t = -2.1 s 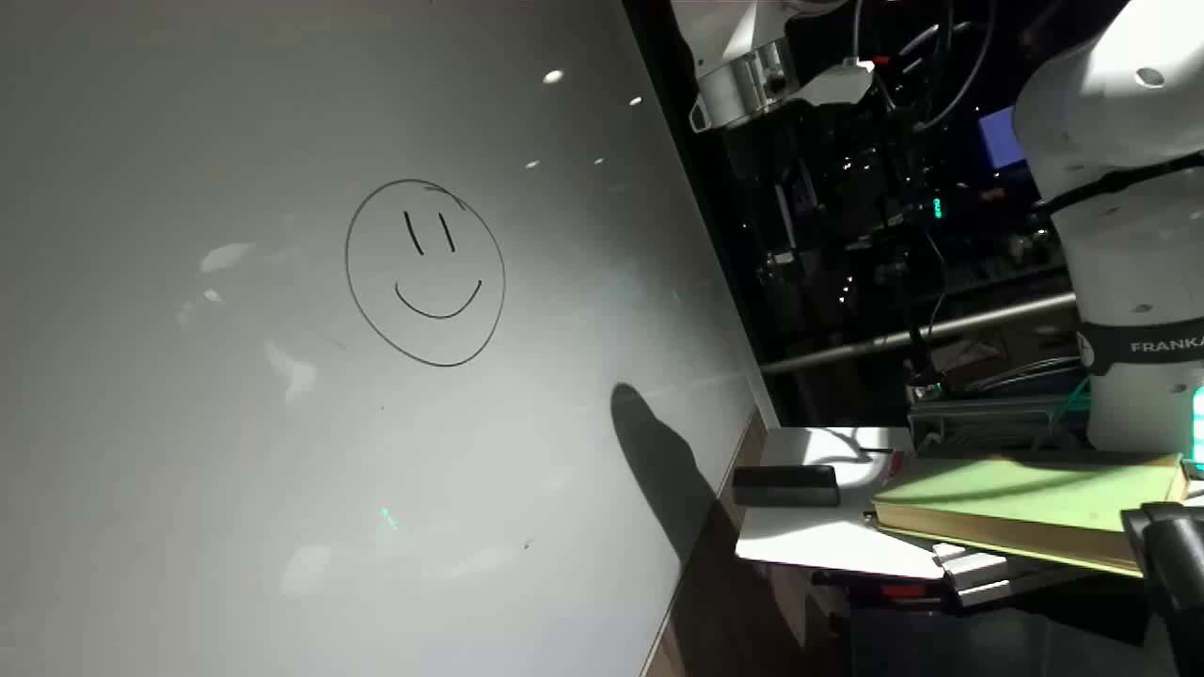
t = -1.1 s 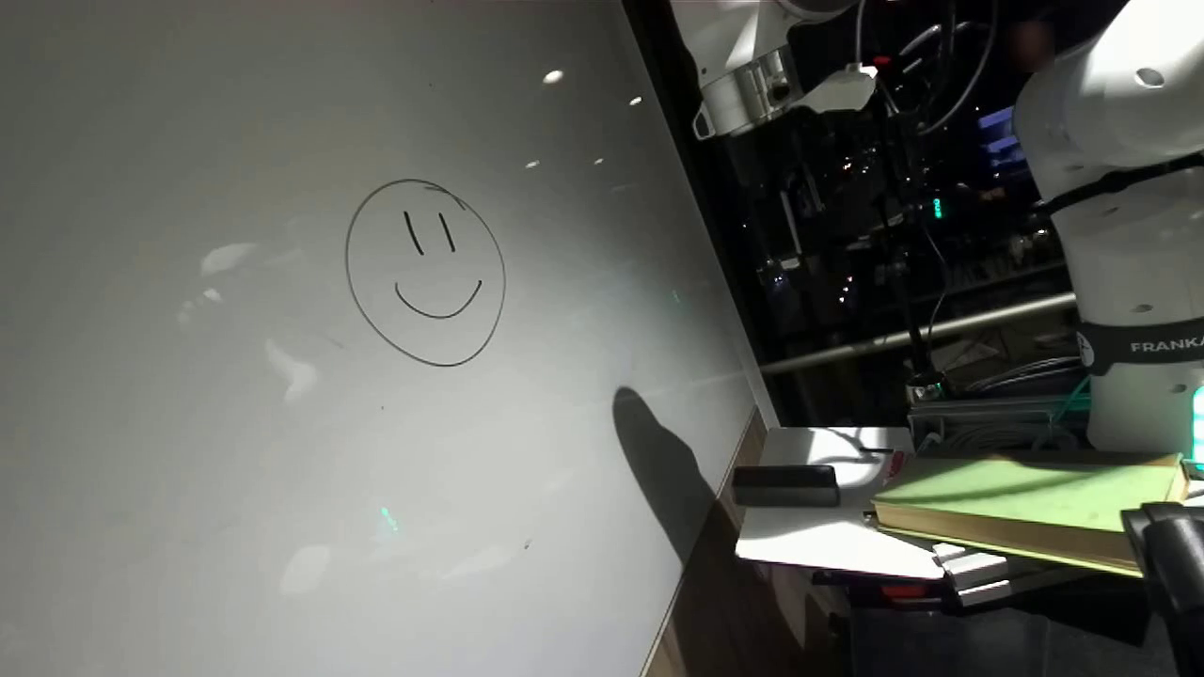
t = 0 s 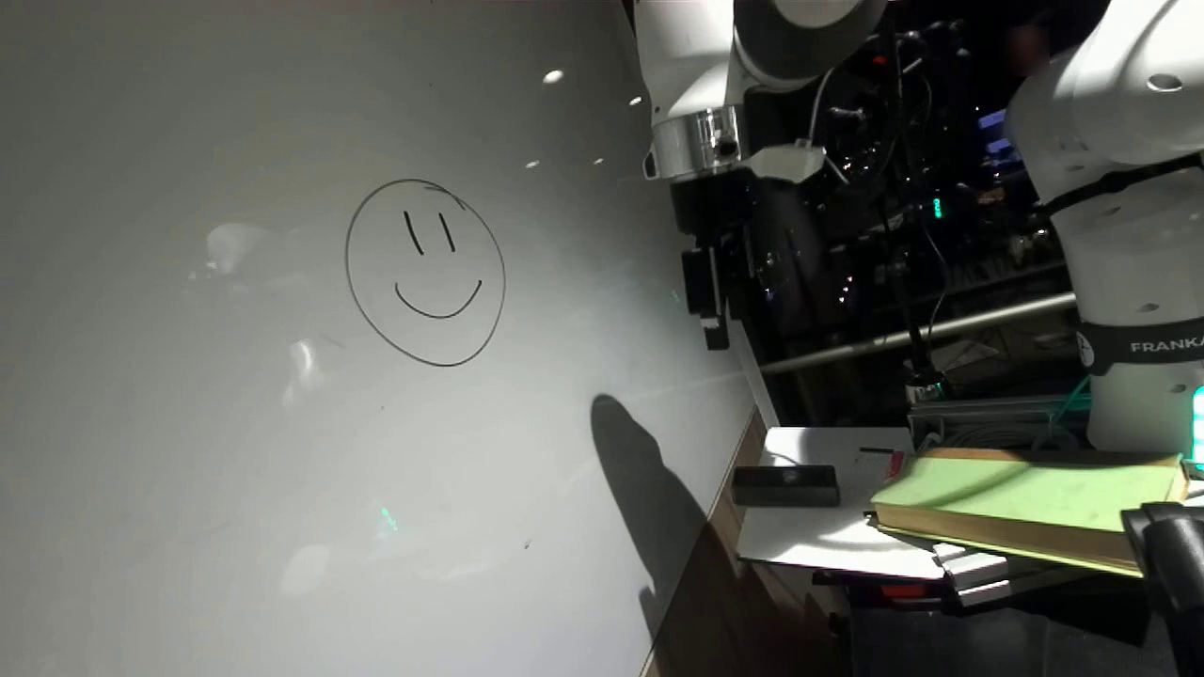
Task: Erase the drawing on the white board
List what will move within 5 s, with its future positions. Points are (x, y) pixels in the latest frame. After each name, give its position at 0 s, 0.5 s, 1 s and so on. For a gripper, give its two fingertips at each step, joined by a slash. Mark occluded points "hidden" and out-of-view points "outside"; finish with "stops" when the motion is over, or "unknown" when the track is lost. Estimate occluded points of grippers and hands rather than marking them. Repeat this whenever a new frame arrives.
black whiteboard eraser: (785, 485) (785, 485) (785, 485) (785, 485) (785, 485) (774, 483) (717, 437) (626, 355) (567, 329) (542, 336) (549, 358)
gripper: (739, 319)/(720, 348) (755, 384)/(744, 421) (772, 433)/(769, 475) (778, 448)/(778, 491) (781, 461)/(783, 500) (785, 472)/(786, 499) (718, 445)/(712, 470) (636, 346)/(621, 363) (578, 322)/(558, 337) (558, 326)/(537, 343) (564, 351)/(545, 372)

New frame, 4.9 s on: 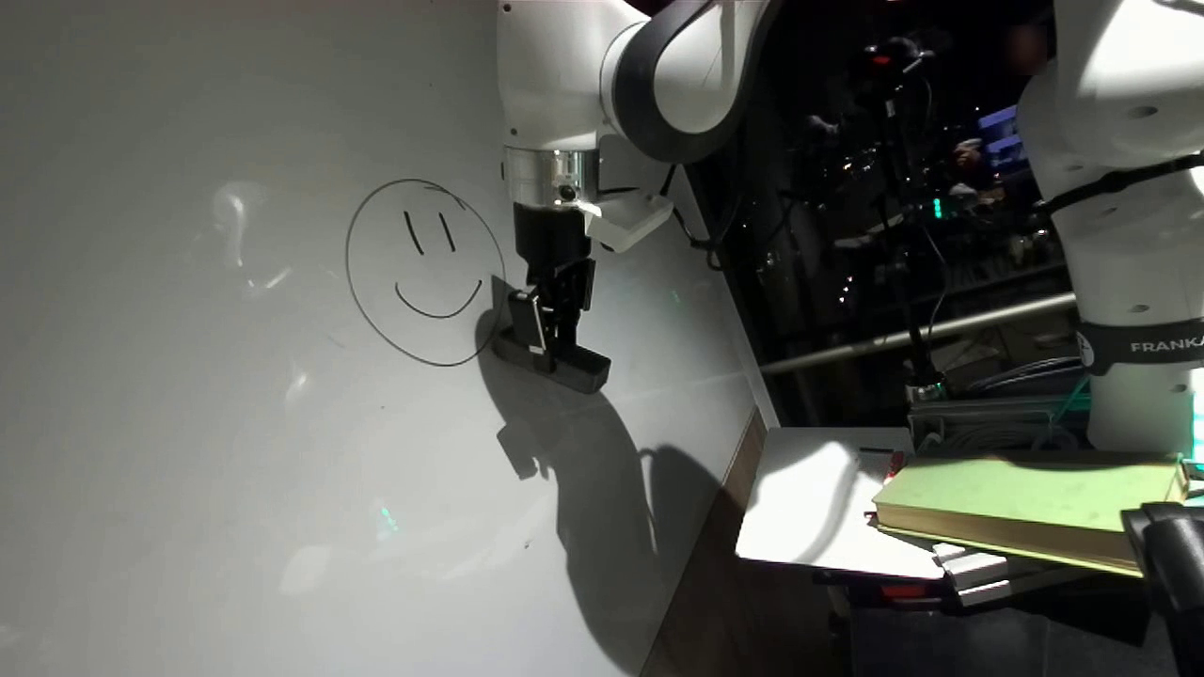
black whiteboard eraser: (551, 359) (538, 350) (511, 311) (478, 248) (482, 230) (512, 233) (499, 265) (484, 298) (468, 330) (456, 343) (450, 338)
gripper: (564, 349)/(545, 369) (560, 352)/(539, 373) (523, 302)/(498, 319) (494, 243)/(466, 257) (496, 232)/(469, 245) (528, 235)/(504, 249) (564, 243)/(544, 258) (515, 270)/(489, 285) (485, 323)/(456, 342) (472, 331)/(444, 353) (466, 329)/(438, 351)

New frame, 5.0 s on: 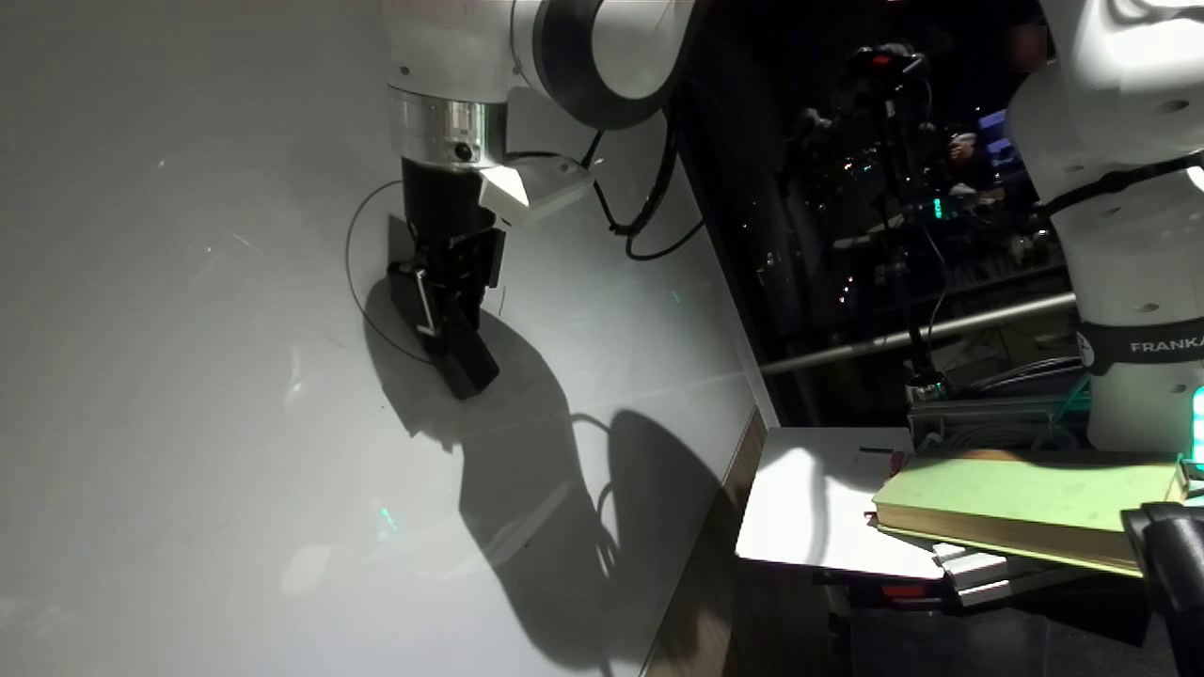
black whiteboard eraser: (450, 338) (483, 328) (530, 307) (521, 321) (489, 340) (424, 359) (382, 340) (396, 331) (440, 299) (463, 269) (463, 220)
gripper: (466, 329)/(438, 351) (500, 322)/(476, 342) (545, 301)/(525, 321) (552, 299)/(533, 318) (515, 342)/(490, 366) (439, 343)/(407, 370) (398, 329)/(363, 356) (417, 322)/(384, 348) (463, 293)/(436, 316) (483, 266)/(459, 287) (480, 217)/(457, 237)

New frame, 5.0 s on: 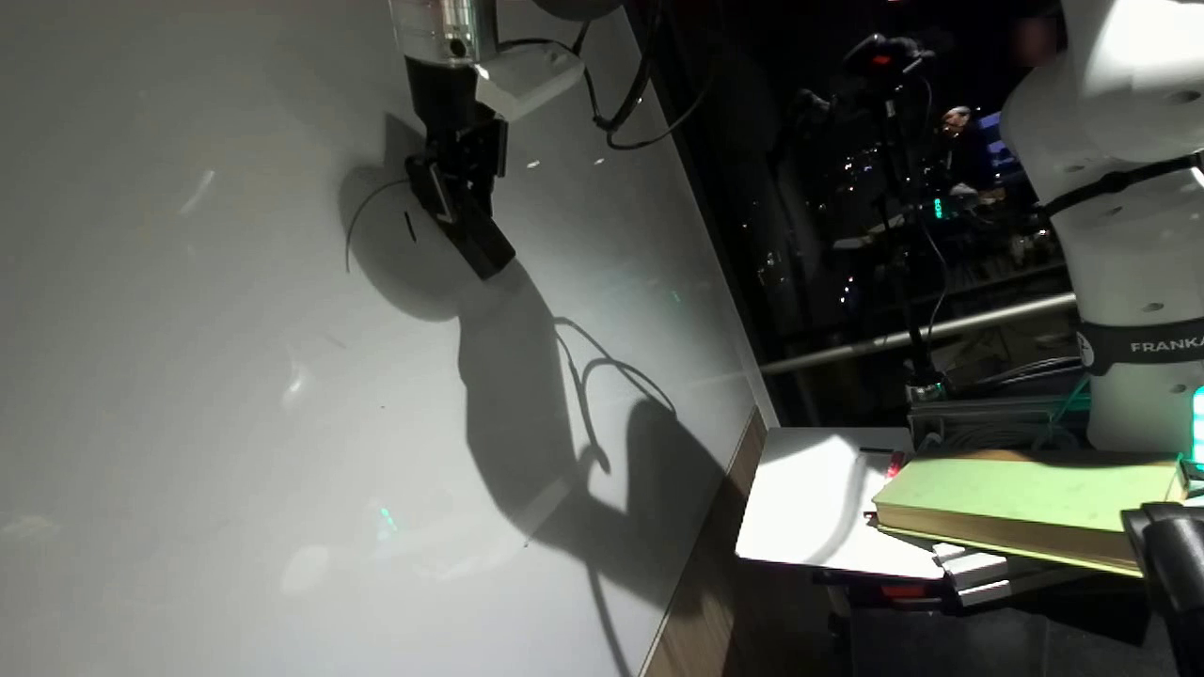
black whiteboard eraser: (463, 220) (447, 185) (334, 197) (283, 236) (368, 324) (548, 372) (665, 405) (734, 437) (771, 461) (758, 465) (775, 469)
gripper: (480, 217)/(457, 237) (464, 179)/(439, 199) (390, 185)/(356, 207) (244, 219)/(182, 244) (353, 313)/(309, 351) (570, 349)/(557, 385) (724, 394)/(721, 423) (799, 431)/(799, 460) (774, 444)/(774, 472) (755, 449)/(753, 477) (778, 453)/(777, 480)

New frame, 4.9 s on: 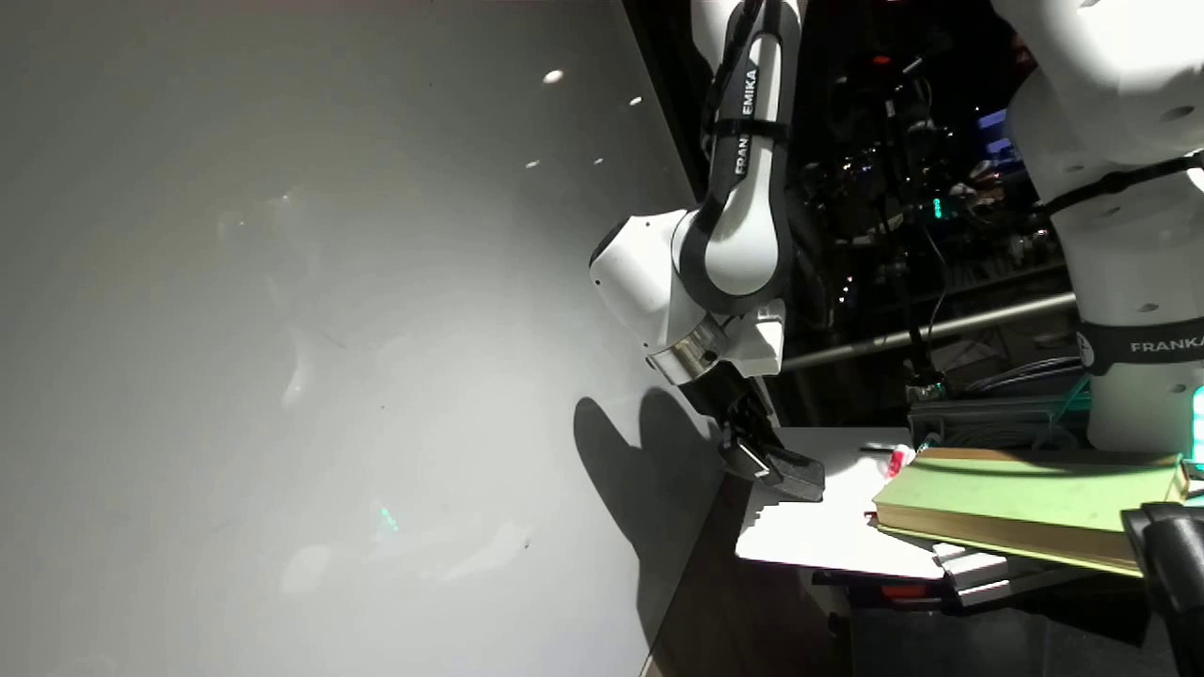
gripper: (775, 452)/(774, 480) (780, 447)/(779, 481) (785, 441)/(783, 488) (786, 442)/(784, 489) (756, 416)/(755, 461) (780, 409)/(764, 449) (778, 406)/(757, 442) (780, 422)/(761, 459) (788, 432)/(773, 471) (794, 448)/(786, 472) (787, 459)/(780, 484)

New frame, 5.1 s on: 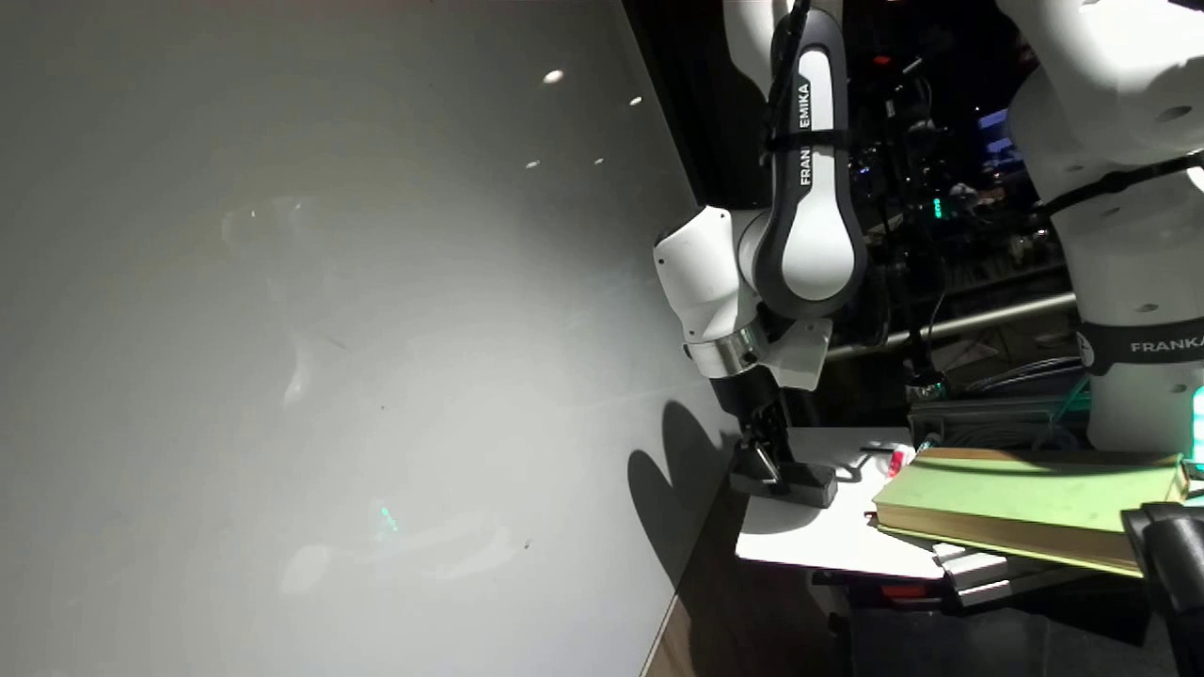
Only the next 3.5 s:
gripper: (786, 466)/(780, 491) (774, 474)/(771, 501) (769, 467)/(768, 495) (773, 461)/(772, 500) (768, 452)/(766, 499) (733, 417)/(725, 462) (716, 341)/(707, 377) (727, 294)/(719, 324)

